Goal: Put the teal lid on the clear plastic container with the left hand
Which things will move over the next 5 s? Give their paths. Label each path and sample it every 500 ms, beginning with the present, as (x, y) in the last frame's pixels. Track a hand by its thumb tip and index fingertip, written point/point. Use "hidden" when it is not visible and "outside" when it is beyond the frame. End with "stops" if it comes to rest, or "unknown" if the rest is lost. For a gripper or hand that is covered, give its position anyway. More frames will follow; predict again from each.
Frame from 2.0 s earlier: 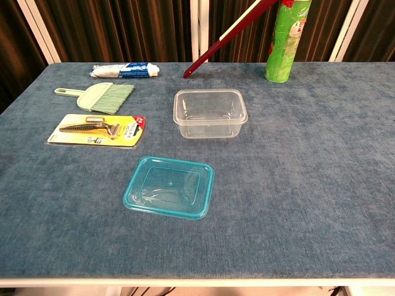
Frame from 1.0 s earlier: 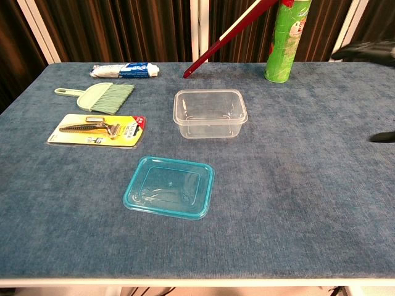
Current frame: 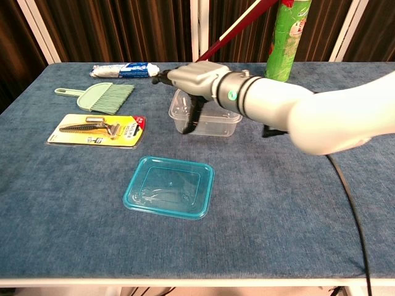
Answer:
teal plastic lid: (170, 187) (170, 187) (170, 187) (170, 187) (170, 187) (170, 187) (170, 186) (167, 181) (159, 135) (209, 97) (222, 97)
left robot hand: outside outside (0, 126)/(12, 53) (83, 200)/(146, 129) (136, 218)/(188, 154) (149, 216)/(191, 154) (152, 218)/(191, 156) (147, 209)/(188, 153) (138, 164)/(180, 107) (187, 118)/(232, 76) (201, 113)/(243, 81)
right robot hand: (183, 133)/(153, 82) (167, 121)/(139, 67) (297, 99)/(262, 29) outside outside outside outside outside outside outside outside

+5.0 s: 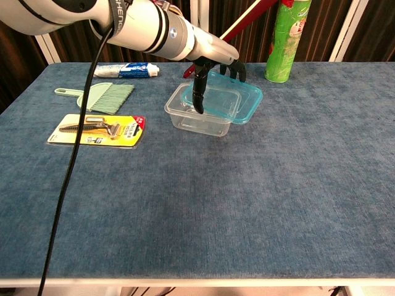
teal plastic lid: (222, 97) (214, 95) (207, 97) (203, 100) (202, 100) (202, 101) (202, 100) (202, 101) stops
left robot hand: (201, 113)/(243, 81) (196, 111)/(233, 80) (191, 113)/(225, 82) (186, 115)/(220, 83) (184, 114)/(218, 78) (176, 115)/(210, 76) (167, 124)/(200, 87) (166, 129)/(200, 91) (165, 129)/(203, 88) (150, 144)/(192, 104) (144, 151)/(184, 112)

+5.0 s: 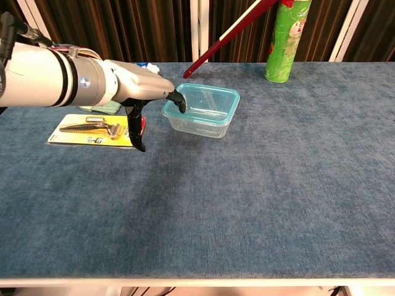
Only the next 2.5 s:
left robot hand: (144, 151)/(183, 112) (156, 147)/(196, 108) (181, 153)/(223, 113) (178, 156)/(218, 116) (176, 155)/(215, 115) outside

